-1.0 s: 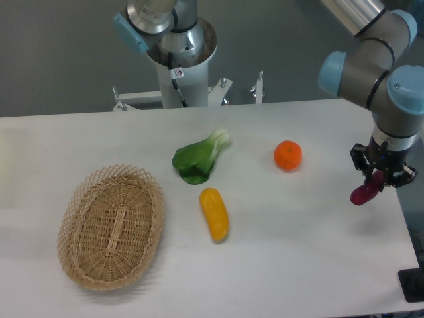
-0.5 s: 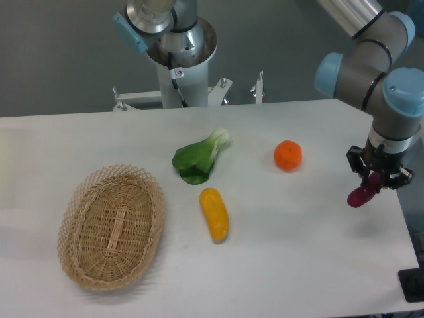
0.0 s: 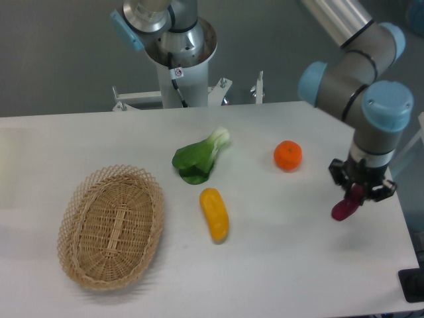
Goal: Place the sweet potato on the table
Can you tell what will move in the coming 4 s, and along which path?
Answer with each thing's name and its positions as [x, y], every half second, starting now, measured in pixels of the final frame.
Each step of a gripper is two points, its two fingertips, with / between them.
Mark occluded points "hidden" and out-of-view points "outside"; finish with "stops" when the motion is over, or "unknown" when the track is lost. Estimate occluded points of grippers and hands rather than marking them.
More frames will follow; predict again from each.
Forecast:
purple sweet potato: [348, 203] [307, 236] [269, 249] [263, 218] [273, 223] [285, 232] [291, 237] [290, 234] [289, 231]
gripper: [359, 199]/[352, 196] [319, 227]/[312, 224] [279, 250]/[272, 247] [273, 212]/[266, 207] [288, 201]/[272, 187] [320, 203]/[291, 183] [367, 205]/[332, 186] [400, 201]/[363, 181] [406, 201]/[368, 182]

